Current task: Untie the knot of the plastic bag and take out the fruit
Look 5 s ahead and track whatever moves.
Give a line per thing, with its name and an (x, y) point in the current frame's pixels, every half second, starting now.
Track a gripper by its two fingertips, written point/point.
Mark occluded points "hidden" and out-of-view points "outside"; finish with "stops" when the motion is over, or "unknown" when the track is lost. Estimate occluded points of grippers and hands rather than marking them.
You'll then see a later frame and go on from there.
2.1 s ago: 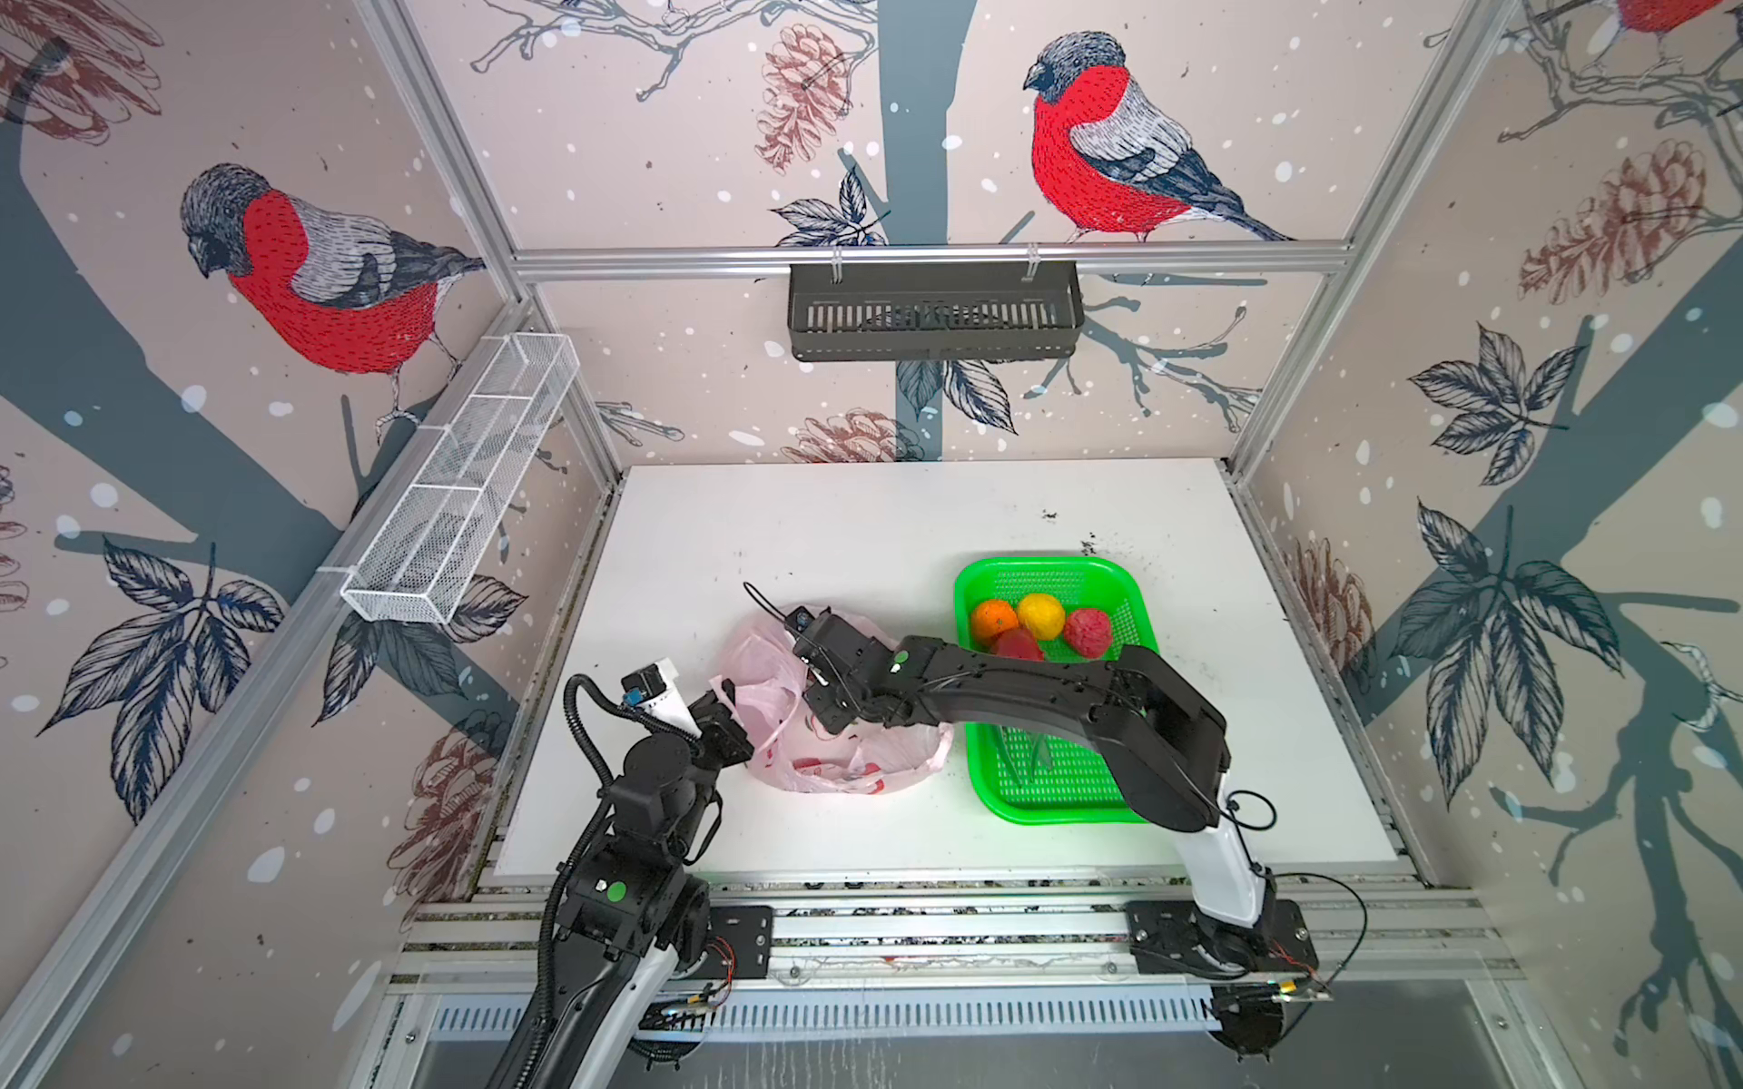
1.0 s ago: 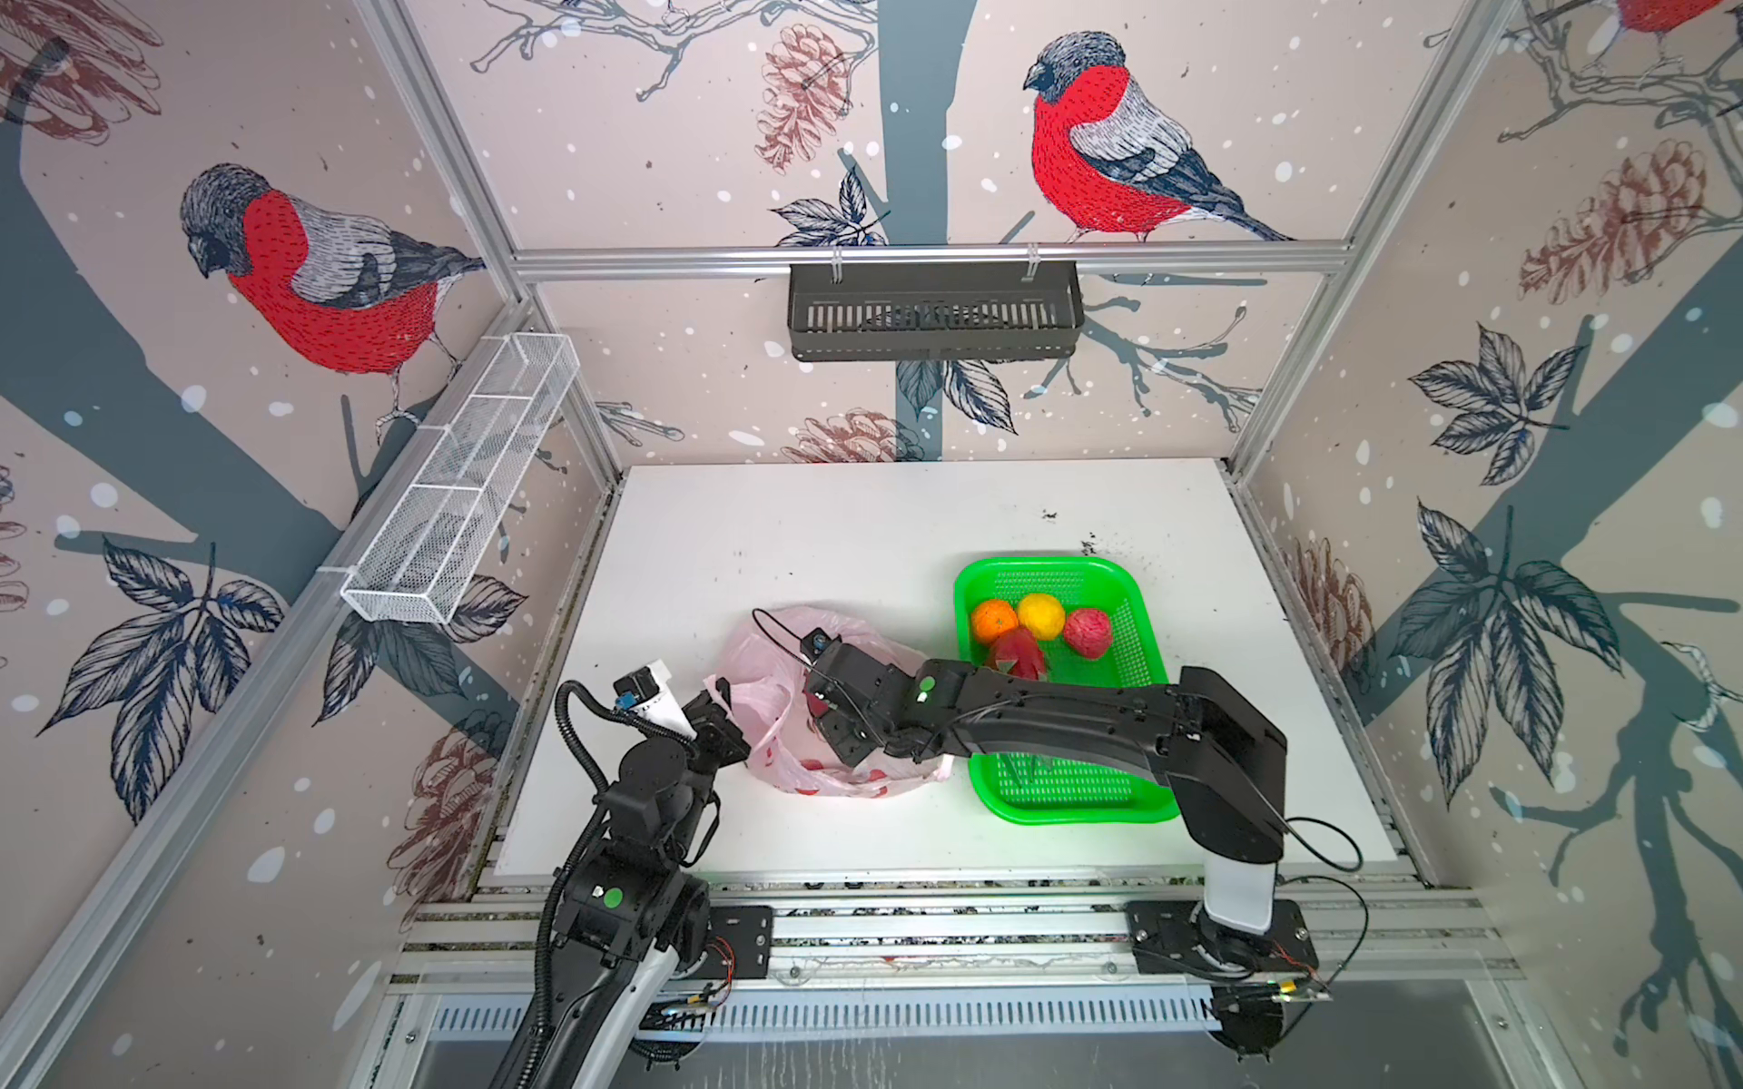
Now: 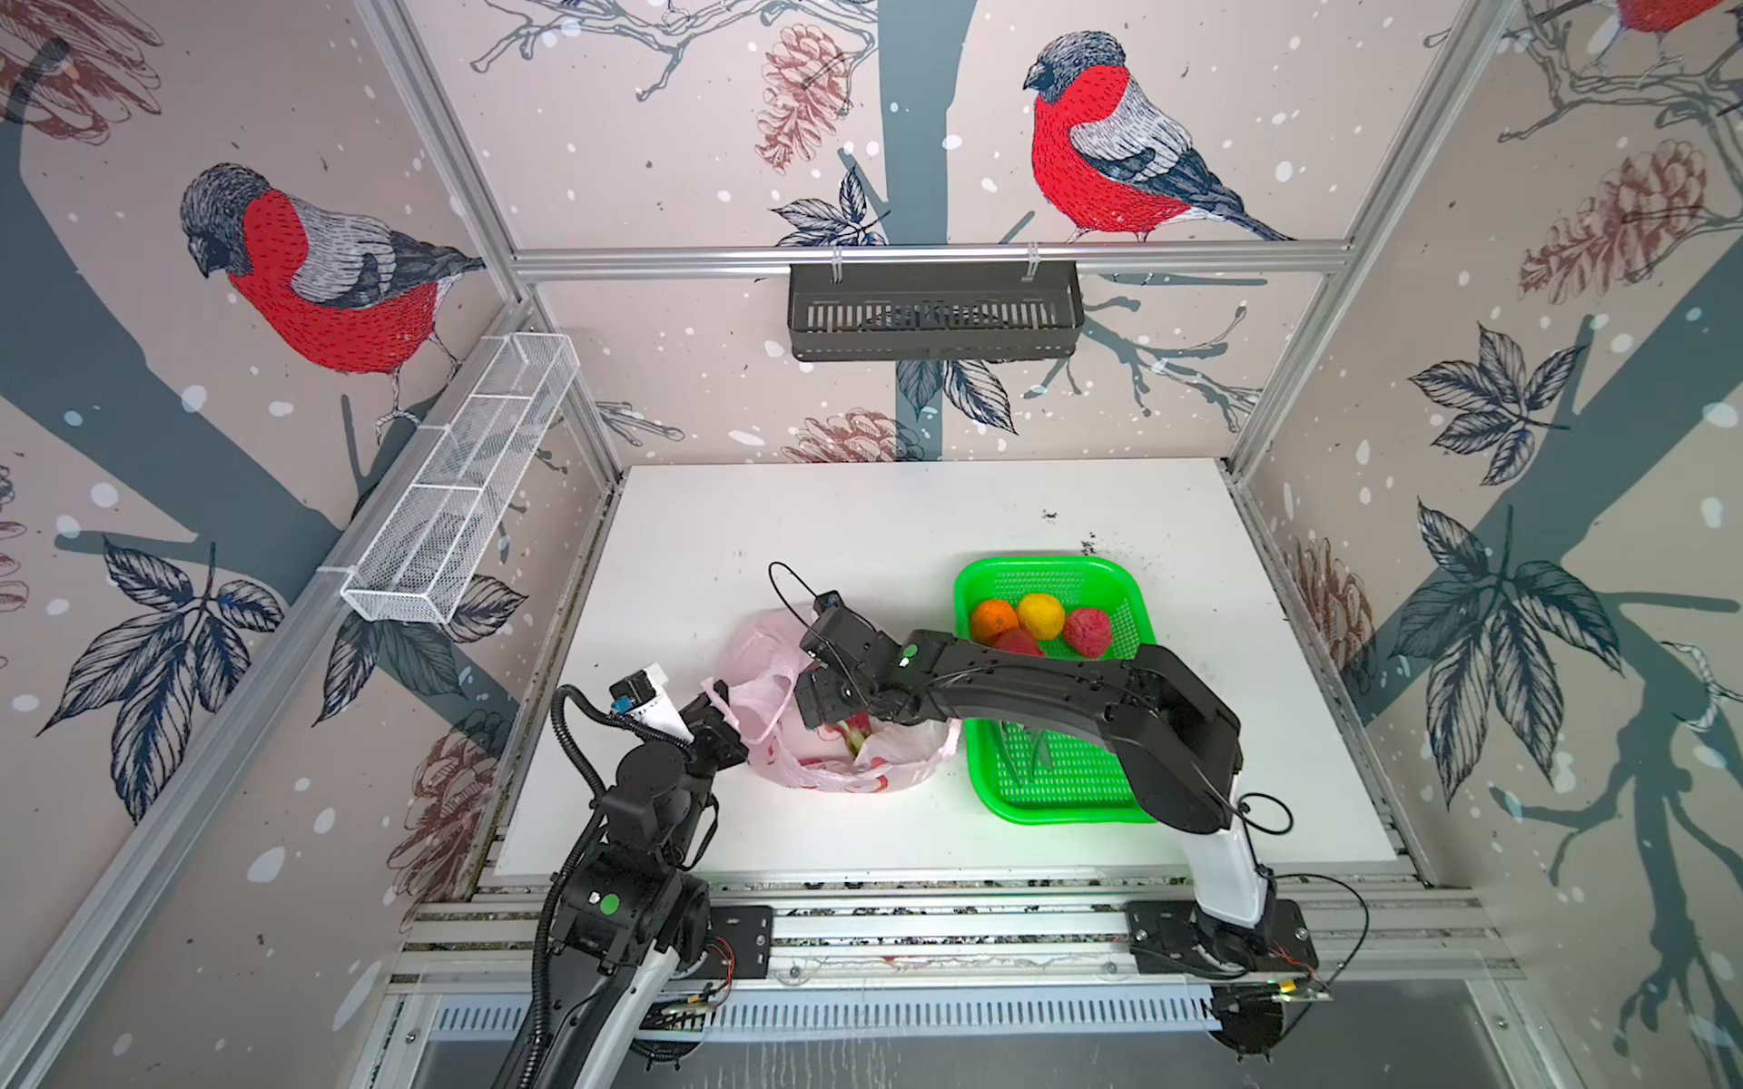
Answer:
dragon fruit: (833, 700) (833, 700) (833, 700) (834, 697) (836, 695) (838, 694) (843, 689) (846, 682) (842, 675) (828, 670) (813, 638)
right gripper: (798, 692)/(817, 724) (798, 694)/(817, 724) (801, 694)/(820, 724) (802, 691)/(823, 723) (803, 687)/(827, 722) (803, 684)/(828, 721) (813, 683)/(841, 719) (822, 683)/(853, 716) (817, 683)/(853, 716) (801, 689)/(844, 702) (787, 655)/(833, 662)

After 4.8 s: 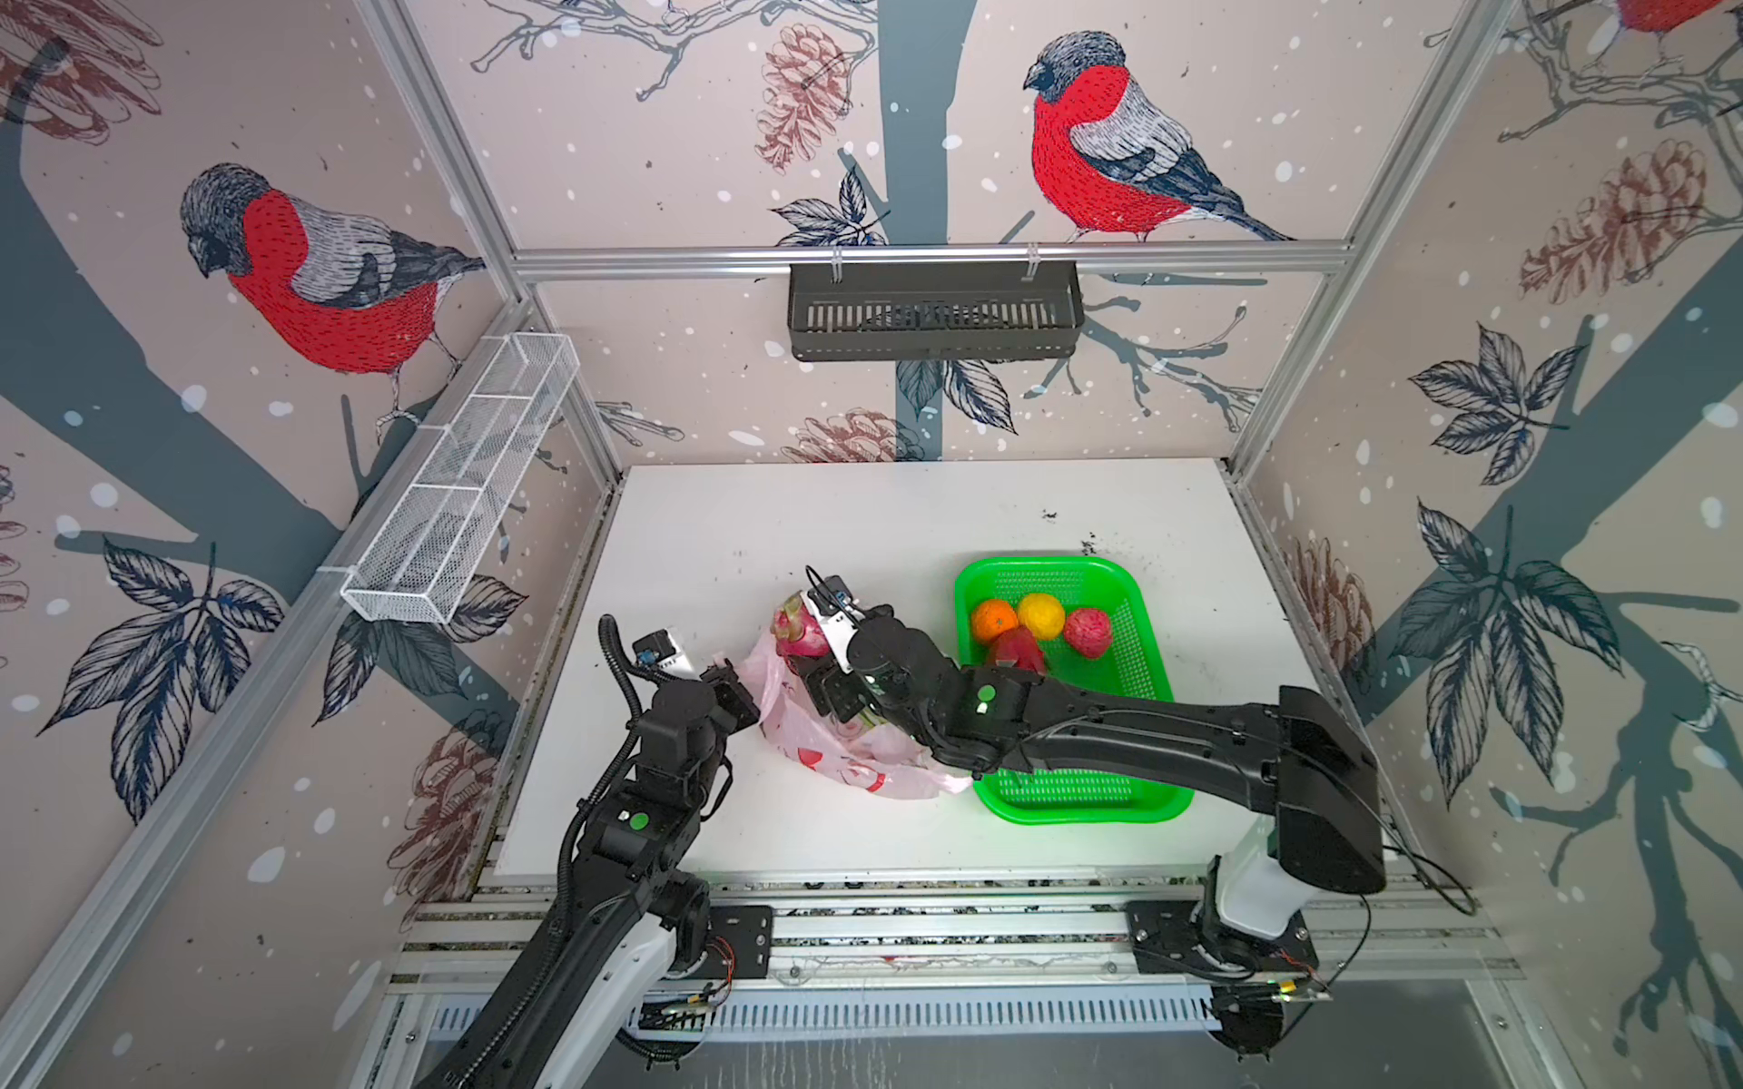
pink plastic bag: (847, 716) (839, 706) (836, 700) (836, 690) (836, 672) stops
dragon fruit: (820, 653) (804, 620) (798, 595) (816, 561) (888, 550) (1000, 563) (1036, 592) (1045, 627) (1051, 654) (1070, 673) (1082, 684)
right gripper: (795, 672)/(842, 686) (777, 634)/(824, 635) (766, 604)/(817, 606) (780, 566)/(832, 561) (855, 558)/(910, 550) (967, 565)/(1023, 556) (1005, 588)/(1061, 580) (1015, 619)/(1070, 611) (1023, 646)/(1078, 638) (1043, 667)/(1096, 659) (1054, 677)/(1106, 670)

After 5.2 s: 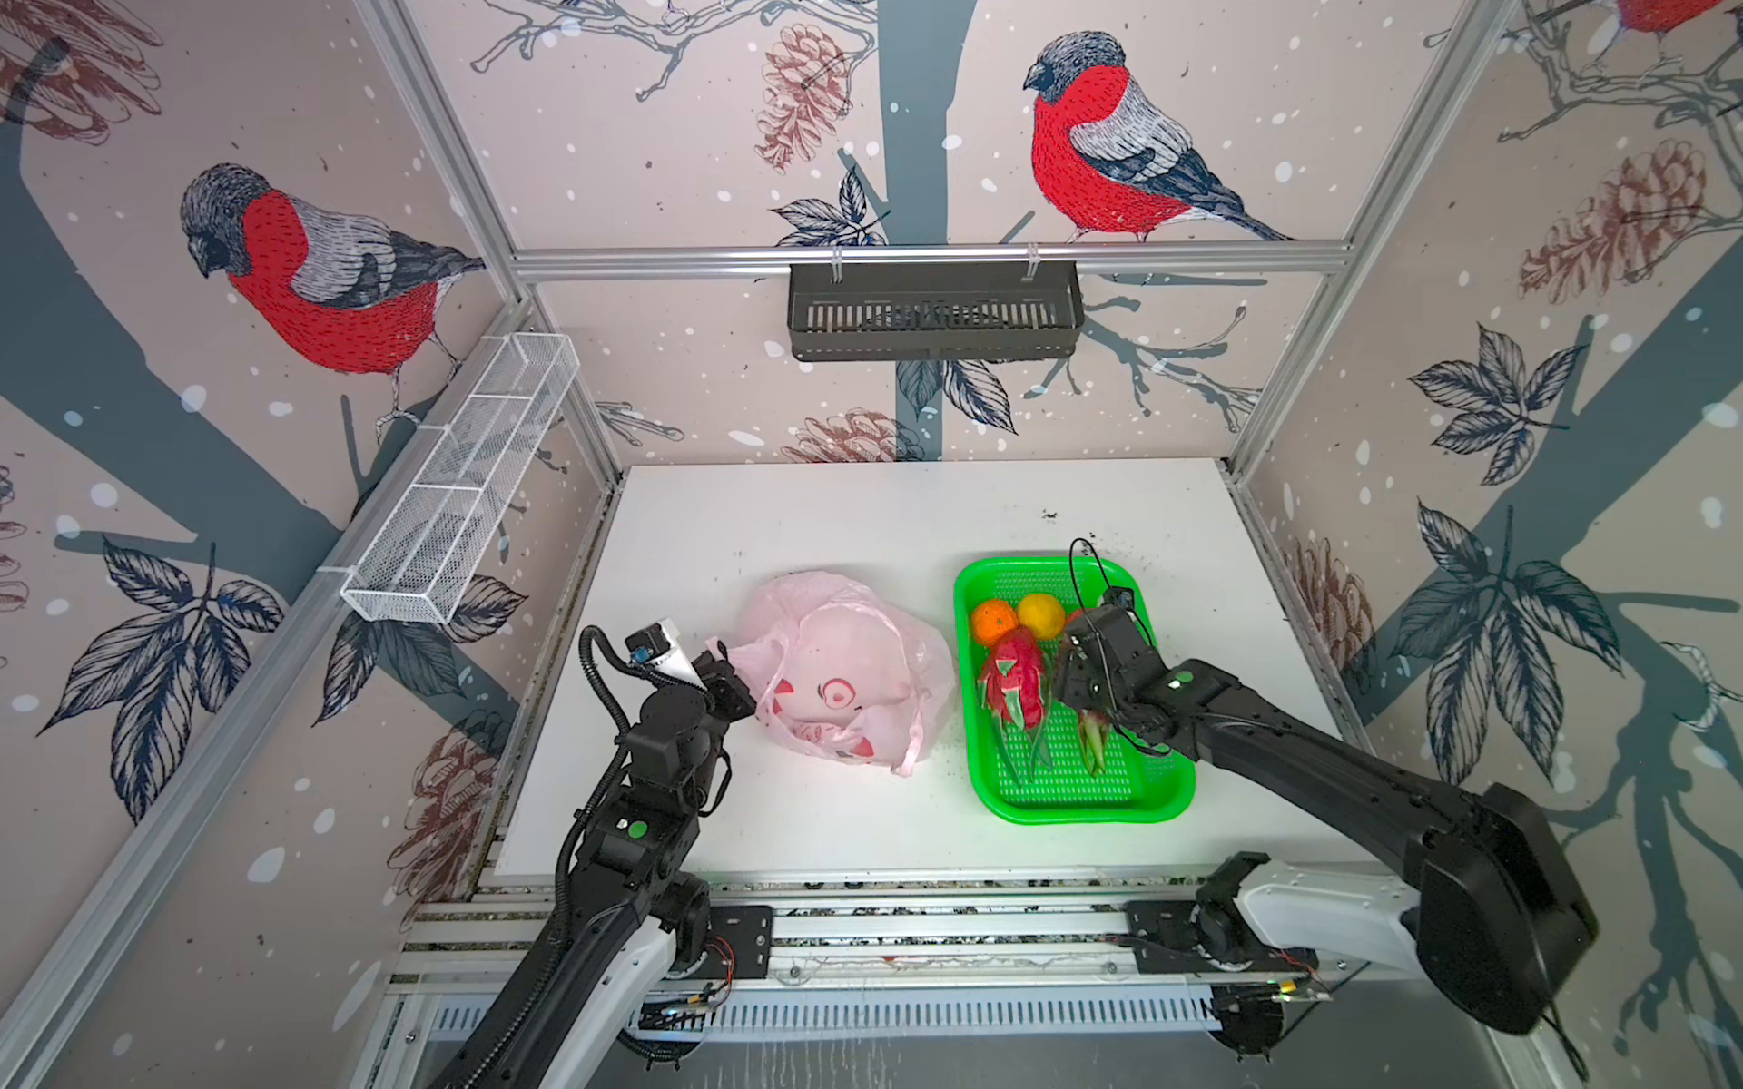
left gripper: (711, 643)/(722, 640) (711, 643)/(722, 640) (711, 643)/(724, 640) (716, 640)/(730, 637) (716, 632)/(730, 629) (717, 636)/(733, 633) (721, 642)/(738, 639) (719, 645)/(738, 652) (711, 650)/(733, 661) (709, 662)/(730, 672) (709, 668)/(731, 682)

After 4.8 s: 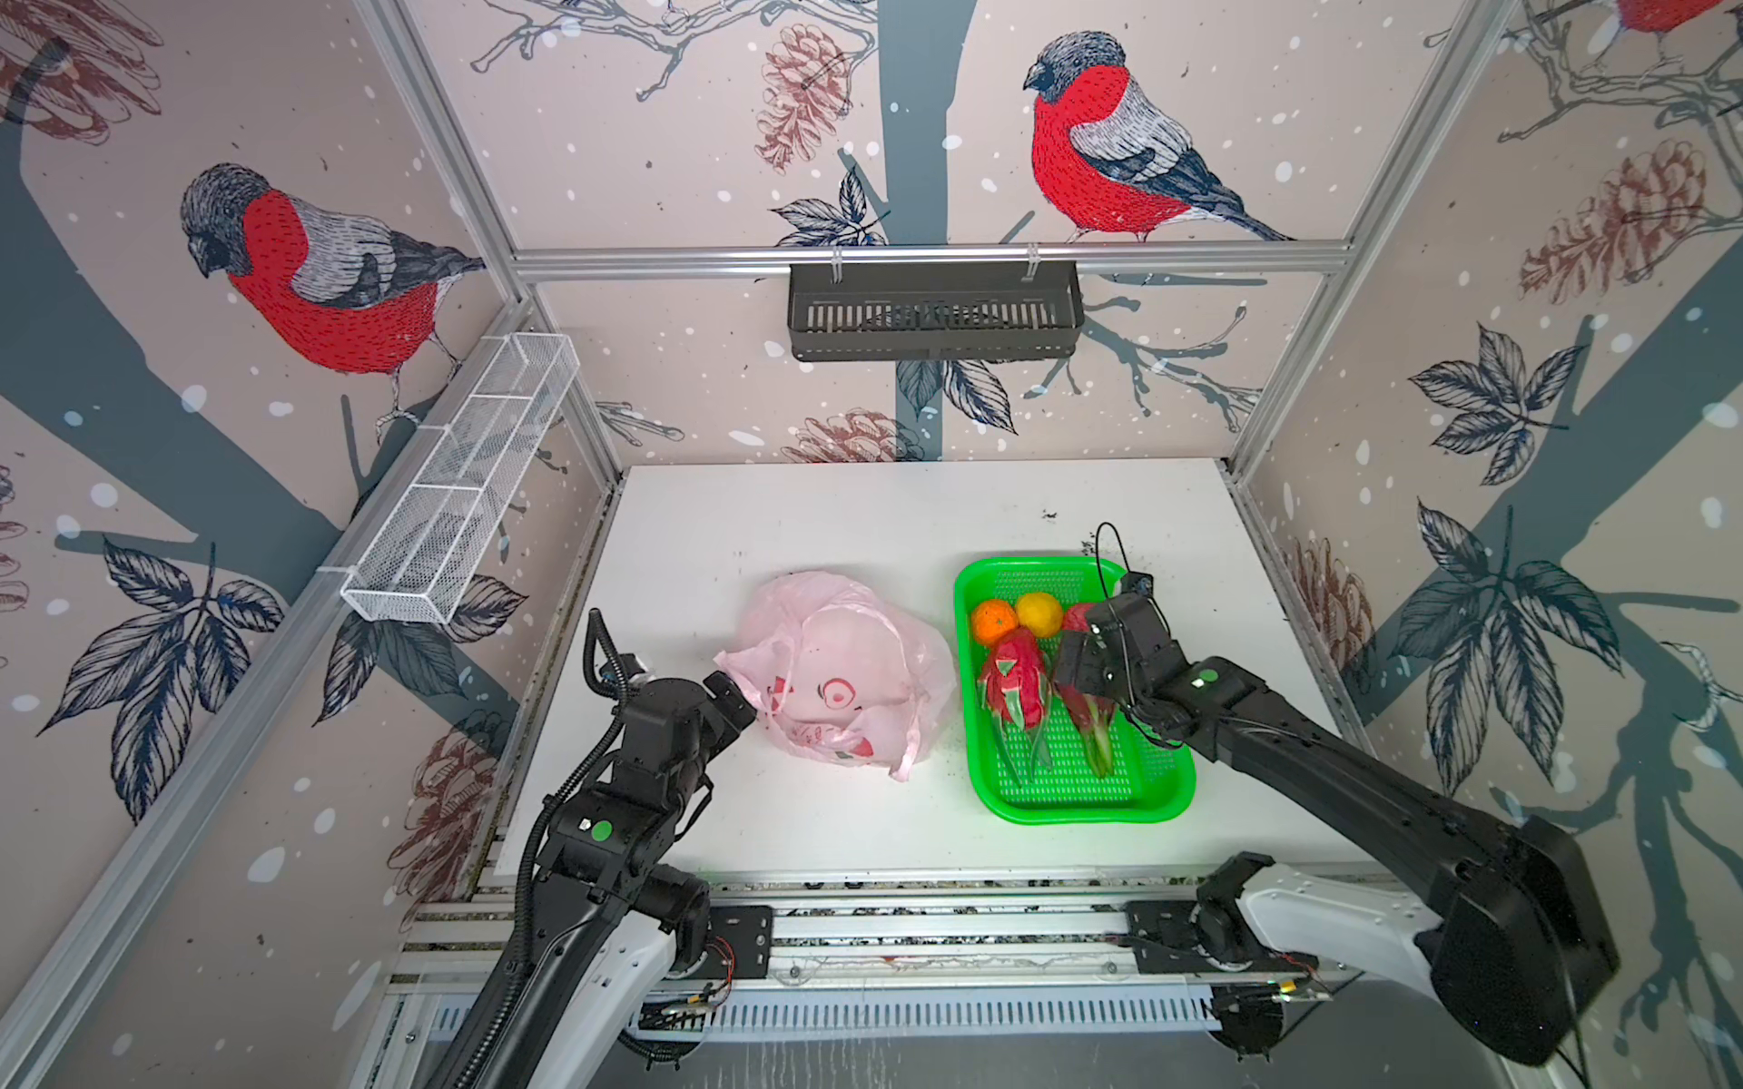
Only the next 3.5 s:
left gripper: (716, 672)/(735, 683) (696, 659)/(722, 679) (705, 623)/(730, 641) (708, 611)/(739, 625) (711, 618)/(738, 626) (715, 623)/(738, 628) (721, 626)/(745, 635) (728, 624)/(753, 635)
right gripper: (1057, 662)/(1114, 664) (1075, 632)/(1116, 653) (1126, 607)/(1156, 646) (1182, 608)/(1194, 656) (1196, 621)/(1198, 675) (1193, 616)/(1189, 673) (1180, 607)/(1179, 664) (1161, 594)/(1166, 653)

